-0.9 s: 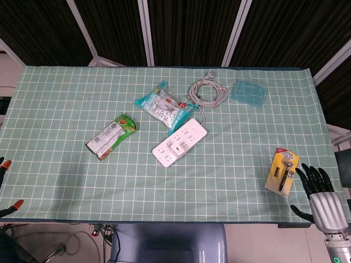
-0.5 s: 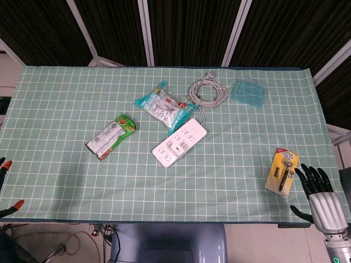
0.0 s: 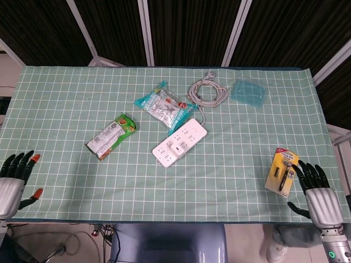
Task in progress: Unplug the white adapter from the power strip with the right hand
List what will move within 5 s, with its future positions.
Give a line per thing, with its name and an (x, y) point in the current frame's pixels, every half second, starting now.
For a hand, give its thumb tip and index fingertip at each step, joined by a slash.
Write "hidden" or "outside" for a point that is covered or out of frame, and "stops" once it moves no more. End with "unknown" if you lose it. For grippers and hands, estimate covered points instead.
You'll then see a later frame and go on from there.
left hand: (42, 189)/(39, 155) (96, 170)/(108, 148) (135, 169)/(149, 152) (149, 172)/(162, 158) (153, 173)/(165, 158) (154, 173)/(166, 159) stops
right hand: (288, 203)/(293, 165) (280, 188)/(283, 148) (267, 173)/(265, 133) (251, 162)/(244, 123) (228, 161)/(216, 125) (215, 161)/(200, 131) (206, 163)/(192, 137) (196, 162)/(183, 138) (191, 160)/(178, 137) (188, 159)/(176, 137) (186, 156)/(176, 138)

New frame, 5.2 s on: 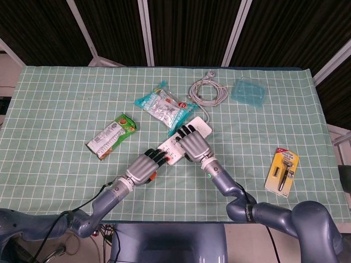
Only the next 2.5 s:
white adapter: (183, 146) (183, 146) (183, 145) (185, 142) (201, 138) (226, 151)
left hand: (156, 172)/(169, 159) (156, 173)/(169, 159) (156, 174)/(169, 159) (154, 172)/(167, 158) (143, 152)/(154, 133) (100, 161)/(102, 132)
right hand: (185, 155)/(177, 138) (185, 155)/(176, 139) (184, 152)/(174, 135) (185, 148)/(177, 131) (204, 144)/(196, 125) (230, 158)/(221, 130)

